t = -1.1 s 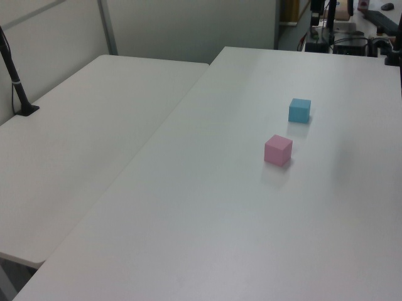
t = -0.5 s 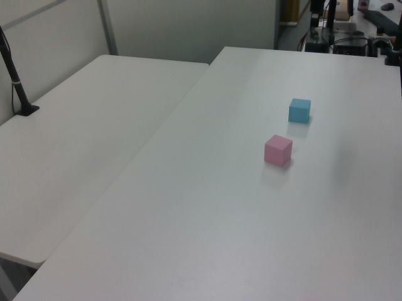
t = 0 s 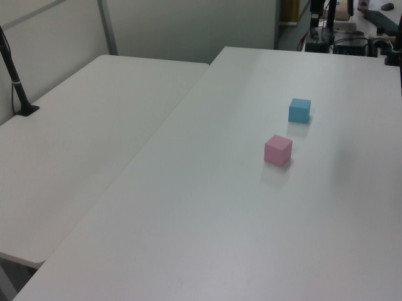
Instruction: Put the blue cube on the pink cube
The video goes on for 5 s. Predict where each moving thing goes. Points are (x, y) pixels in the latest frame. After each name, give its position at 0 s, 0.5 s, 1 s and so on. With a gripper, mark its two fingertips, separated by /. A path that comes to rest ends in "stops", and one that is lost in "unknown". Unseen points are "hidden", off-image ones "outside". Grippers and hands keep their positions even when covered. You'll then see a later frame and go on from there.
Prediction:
gripper: (319, 16)/(314, 27) (319, 17)/(314, 27) (317, 19)/(313, 29) (317, 21)/(314, 31) (318, 22)/(315, 33) (323, 26)/(324, 36) (309, 62)/(309, 74) (309, 86)/(307, 98) (305, 94)/(302, 106) (301, 106)/(298, 116) (297, 107)/(294, 114)

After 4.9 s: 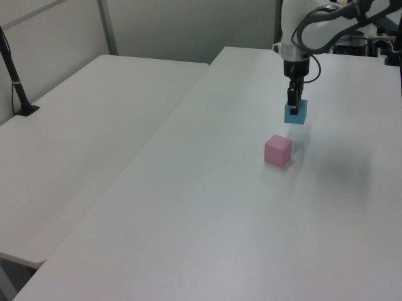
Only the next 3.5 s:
blue cube: (296, 112) (286, 117) (278, 129) (278, 133) (279, 136) stops
gripper: (297, 107)/(295, 115) (286, 105)/(278, 113) (282, 126)/(274, 136) (282, 127)/(275, 137) (285, 123)/(272, 139) (301, 81)/(287, 97) (323, 43)/(312, 57) (324, 22)/(317, 33)

